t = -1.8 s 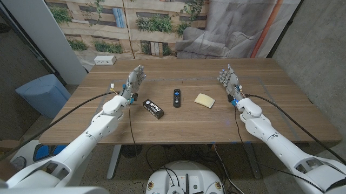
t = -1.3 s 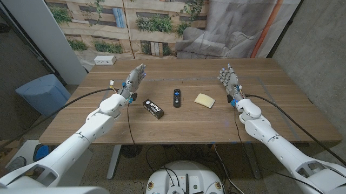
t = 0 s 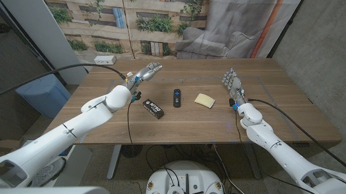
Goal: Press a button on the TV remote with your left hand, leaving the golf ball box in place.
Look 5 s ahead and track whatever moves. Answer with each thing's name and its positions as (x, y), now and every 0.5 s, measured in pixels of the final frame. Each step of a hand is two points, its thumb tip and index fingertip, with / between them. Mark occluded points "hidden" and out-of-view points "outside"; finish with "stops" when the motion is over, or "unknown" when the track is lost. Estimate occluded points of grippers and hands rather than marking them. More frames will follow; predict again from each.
left robot hand: (162, 66)/(159, 63) (171, 71)/(167, 66) (176, 75)/(171, 70) (180, 78)/(174, 73) (183, 80)/(176, 76) (183, 83)/(175, 79) (183, 85)/(174, 83) (183, 87)/(173, 86) (182, 91)/(172, 89) stops

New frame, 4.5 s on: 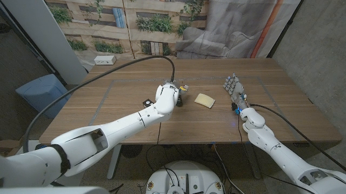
left robot hand: (181, 92)/(172, 91) (180, 92)/(172, 90) (179, 92)/(172, 90) (178, 92)/(171, 89) (178, 92)/(171, 89) (180, 92)/(171, 90) (181, 92)/(170, 89) (183, 88)/(171, 86) (183, 82)/(171, 79) (179, 75)/(165, 71) (170, 73)/(160, 69)

